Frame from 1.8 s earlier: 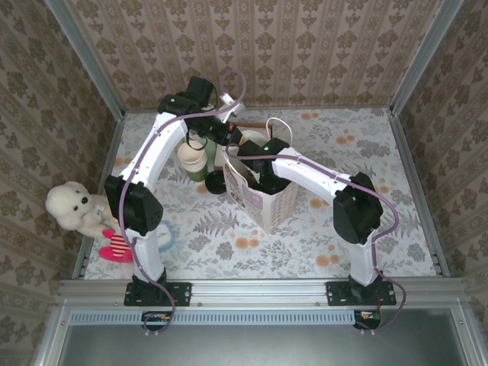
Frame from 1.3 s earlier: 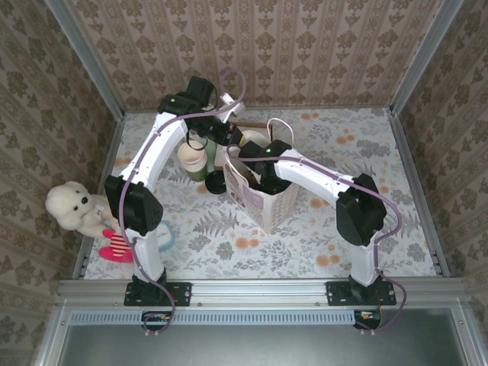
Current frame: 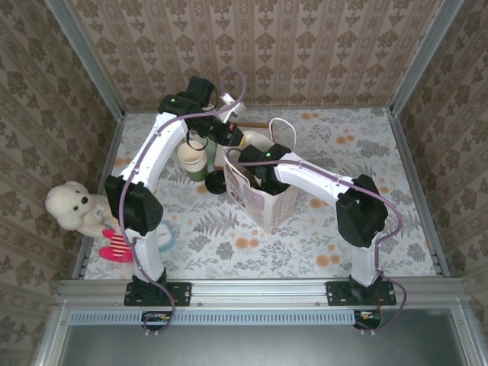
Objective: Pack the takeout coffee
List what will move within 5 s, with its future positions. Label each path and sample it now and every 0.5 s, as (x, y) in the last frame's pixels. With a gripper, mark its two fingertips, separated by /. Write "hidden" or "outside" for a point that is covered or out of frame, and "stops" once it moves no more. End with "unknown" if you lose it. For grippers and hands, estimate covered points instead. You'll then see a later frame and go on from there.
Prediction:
robot's right gripper: (264, 208)/(283, 197) (264, 207)/(283, 195) (264, 207)/(283, 196) (264, 208)/(284, 197) (264, 208)/(283, 197) (264, 206)/(283, 195) (261, 203)/(283, 192) (259, 202)/(283, 191) (259, 201)/(284, 188) (255, 187)/(282, 175) (254, 173)/(281, 161)

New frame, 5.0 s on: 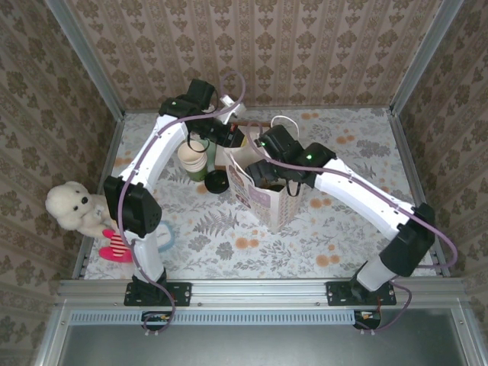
printed white paper bag: (264, 180) (264, 180) (264, 180) (264, 180) (263, 179) (262, 176) (262, 172) (259, 168) stops
robot's left gripper: (245, 144)/(245, 144) (245, 143)/(245, 143) (245, 143)/(245, 143) (244, 144)/(244, 144) (242, 143)/(242, 143) (234, 145)/(241, 145) (190, 126)/(212, 129) (176, 111)/(197, 109) (193, 130)/(208, 124) (209, 121)/(221, 123) (205, 128)/(212, 133)
robot's right gripper: (254, 173)/(281, 161) (259, 164)/(287, 149) (279, 174)/(306, 157) (291, 180)/(314, 189) (295, 176)/(300, 179) (301, 162)/(302, 163) (293, 148)/(294, 148) (284, 140)/(301, 137) (299, 129)/(331, 129) (303, 131)/(335, 132) (309, 130)/(342, 132)

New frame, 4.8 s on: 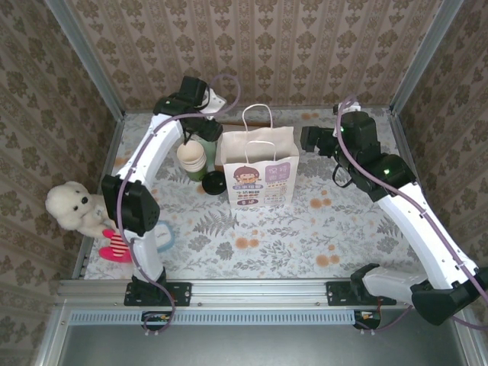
paper-wrapped straw: hidden hidden (194, 132) (191, 126) (185, 116) (193, 113) (208, 132) (216, 146) hidden hidden hidden
robot's left gripper: (207, 127)/(217, 133) (207, 132)/(210, 134) (205, 128)/(205, 128) (175, 111)/(176, 111) (163, 109)/(163, 109) (169, 112)/(169, 112) (193, 132)/(193, 132) (206, 137)/(206, 137) (228, 149)/(228, 149) (241, 144)/(253, 158) (206, 144)/(230, 152)
robot's right gripper: (309, 130)/(342, 132) (312, 131)/(345, 133) (315, 133)/(349, 136) (313, 130)/(346, 133) (308, 130)/(340, 132) (303, 128)/(335, 130) (301, 126)/(332, 128) (297, 131)/(328, 133) (297, 136)/(327, 139) (301, 140)/(330, 146) (285, 149)/(309, 150)

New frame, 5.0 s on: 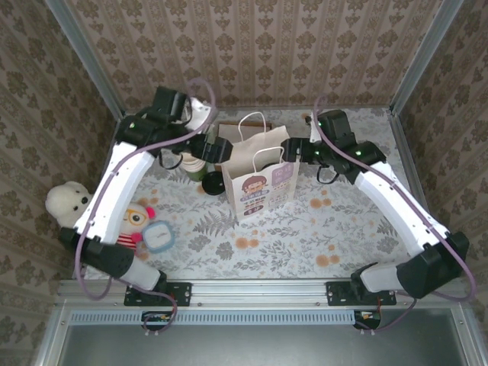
printed white paper bag: (260, 172) (255, 174) (244, 184) (243, 184) (229, 185) (216, 189) stops
coffee cup with black lid: (274, 178) hidden hidden hidden hidden (239, 197) stops
robot's left gripper: (207, 144)/(231, 152) (208, 161)/(233, 160) (193, 161)/(214, 156) (202, 168)/(208, 167) (188, 175)/(188, 175) (178, 172)/(180, 172) (174, 167)/(192, 164) (173, 169)/(196, 165) (173, 169)/(196, 165) (178, 171)/(200, 168) (180, 173)/(202, 170)
robot's right gripper: (285, 149)/(310, 150) (271, 155)/(293, 153) (254, 164)/(276, 164) (276, 146)/(302, 149) (278, 138)/(299, 145) (260, 138)/(273, 141) (248, 146)/(263, 146) (253, 151)/(260, 149) (255, 150)/(257, 150) (254, 145)/(256, 145) (255, 145)/(256, 145)

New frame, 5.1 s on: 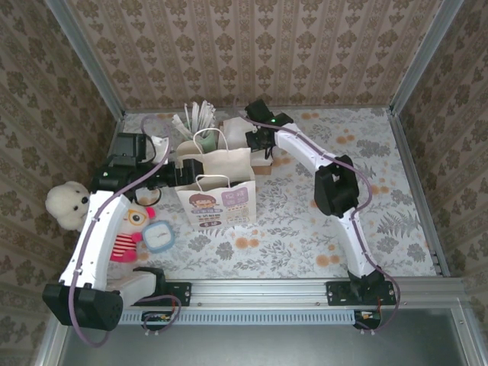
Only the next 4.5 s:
printed white paper bag: (217, 188) (231, 187) (247, 186) stops
coffee cup with black lid: (239, 197) (251, 198) (265, 200) (268, 202) (268, 202) hidden hidden hidden hidden hidden
white napkin: (248, 138) (262, 112) (285, 104) (298, 95) (278, 114) (249, 132) (248, 143) (246, 153) (240, 160) (236, 164)
robot's left gripper: (183, 175)/(204, 171) (204, 171)/(223, 170) (218, 167)/(238, 165) (202, 148)/(224, 151) (202, 149)/(225, 154) (198, 152)/(219, 159) (204, 150)/(212, 158) (211, 151)/(212, 151) (199, 146)/(211, 157) (186, 158)/(204, 153)
robot's right gripper: (257, 143)/(258, 143) (278, 118)/(279, 118) (303, 112)/(303, 112) (324, 101)/(325, 101) (312, 117)/(312, 116) (264, 139)/(265, 138) (264, 151)/(264, 150) (269, 159)/(270, 158) (264, 172)/(264, 171) (250, 177)/(251, 176)

